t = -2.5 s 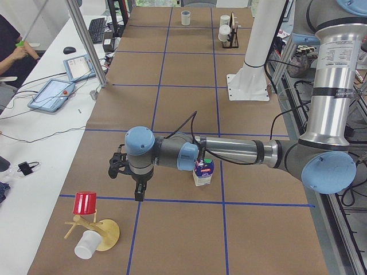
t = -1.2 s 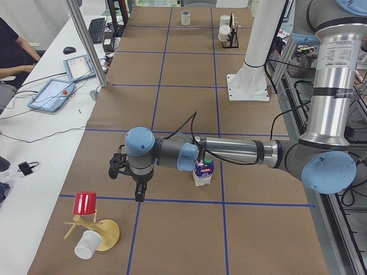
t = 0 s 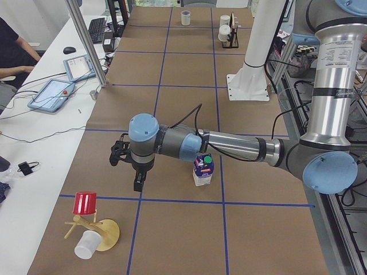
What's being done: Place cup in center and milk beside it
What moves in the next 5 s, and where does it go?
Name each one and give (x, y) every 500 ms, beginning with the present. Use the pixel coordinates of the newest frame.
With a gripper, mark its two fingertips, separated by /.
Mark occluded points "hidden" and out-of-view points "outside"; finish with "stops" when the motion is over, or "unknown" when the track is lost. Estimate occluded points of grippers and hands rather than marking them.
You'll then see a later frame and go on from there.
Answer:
white cup: (186, 18) (186, 18) (186, 18) (186, 18) (184, 19) (182, 19) (172, 20) (153, 21) (153, 36) (157, 54) (161, 72)
robot's right gripper: (180, 6)/(182, 1) (182, 10)/(183, 5) (183, 11)/(184, 6) (185, 15)/(186, 10) (186, 17)/(186, 13) (184, 17)/(185, 15) (174, 13)/(174, 13) (153, 14)/(153, 14) (147, 33)/(147, 33) (156, 60)/(156, 59) (161, 69)/(161, 69)

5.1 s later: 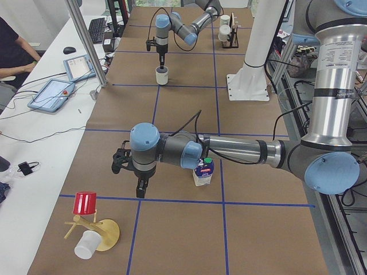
blue and white milk carton: (203, 170) (203, 170) (203, 170) (203, 170) (203, 170) (203, 170) (203, 170) (203, 170) (203, 170) (199, 165) (194, 159)
robot's left gripper: (142, 194)/(147, 174) (140, 191)/(145, 171) (146, 167)/(149, 148) (182, 159)/(180, 140) (202, 167)/(197, 149) (204, 168)/(199, 151) (207, 169)/(202, 152) (207, 172)/(202, 156) (207, 172)/(203, 159) (205, 167)/(203, 159) (200, 159)/(198, 151)
robot's right gripper: (161, 70)/(161, 70) (160, 72)/(160, 68) (156, 55)/(157, 49) (159, 42)/(159, 36) (161, 37)/(162, 32) stops

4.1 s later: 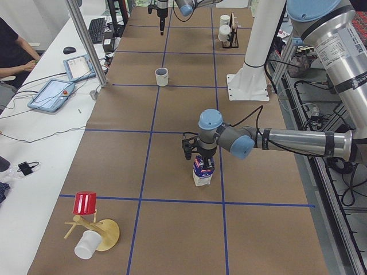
blue and white milk carton: (203, 170) (198, 163) (193, 157) (175, 139) (163, 117) (155, 95) (150, 77) (156, 78) (160, 79) stops
robot's left gripper: (206, 170)/(204, 160) (204, 165)/(202, 157) (197, 156)/(195, 148) (178, 138)/(177, 131) (154, 109)/(154, 103) (144, 86)/(144, 81) (152, 71)/(152, 67) (159, 72)/(158, 68) (161, 76)/(160, 72) (162, 76)/(161, 70) (161, 67)/(161, 57)

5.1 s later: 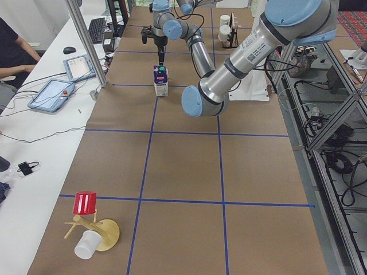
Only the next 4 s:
robot's left gripper: (161, 67)/(160, 57) (156, 91)/(157, 79) (149, 120)/(152, 108) (149, 154)/(153, 138) (153, 181)/(155, 163) (156, 197)/(159, 177) (155, 202)/(158, 182) (153, 200)/(156, 180) (152, 200)/(156, 179)
robot's right gripper: (164, 35)/(165, 30) (163, 28)/(165, 23) (166, 20)/(168, 15) (172, 12)/(174, 8) (177, 9)/(179, 5) stops

